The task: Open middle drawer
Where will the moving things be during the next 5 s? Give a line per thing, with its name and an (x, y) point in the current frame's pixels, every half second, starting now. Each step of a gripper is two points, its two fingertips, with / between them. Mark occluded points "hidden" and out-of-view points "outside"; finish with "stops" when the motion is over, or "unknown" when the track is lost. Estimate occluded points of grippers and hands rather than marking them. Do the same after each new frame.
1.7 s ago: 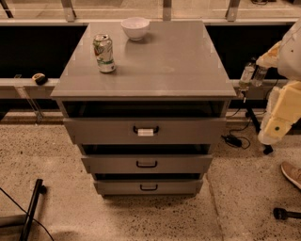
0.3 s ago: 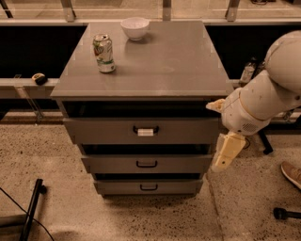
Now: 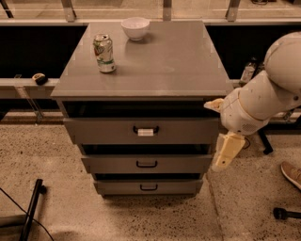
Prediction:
robot gripper: (204, 105)/(214, 170) (198, 127)/(204, 185) (194, 137)/(199, 193) (191, 143)/(196, 197) (186, 151)/(189, 201) (184, 153)/(188, 202) (182, 151)/(187, 197) (180, 148)/(187, 190) (181, 149)/(187, 185) (182, 151)/(187, 181) (182, 154)/(186, 181)

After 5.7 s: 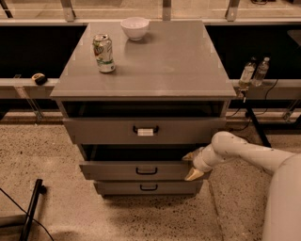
gray drawer with black handle: (146, 163) (146, 166) (146, 171) (146, 173) (146, 177) (146, 181) stops
robot gripper: (182, 159)/(185, 180) (181, 164)/(185, 189) (180, 174)/(186, 200) (180, 177)/(186, 200) (181, 185)/(187, 209) (183, 191)/(190, 223) (184, 185)/(192, 221) (183, 177)/(189, 205) (178, 176)/(179, 179) (173, 179)/(174, 183) (173, 189)/(175, 192)

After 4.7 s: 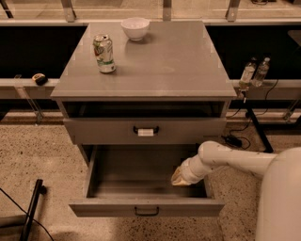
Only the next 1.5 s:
gray drawer with black handle: (146, 183) (146, 184) (146, 189) (146, 193)
robot gripper: (172, 180)/(173, 184) (173, 192)/(175, 195) (174, 203)/(176, 207) (174, 211)/(176, 215)

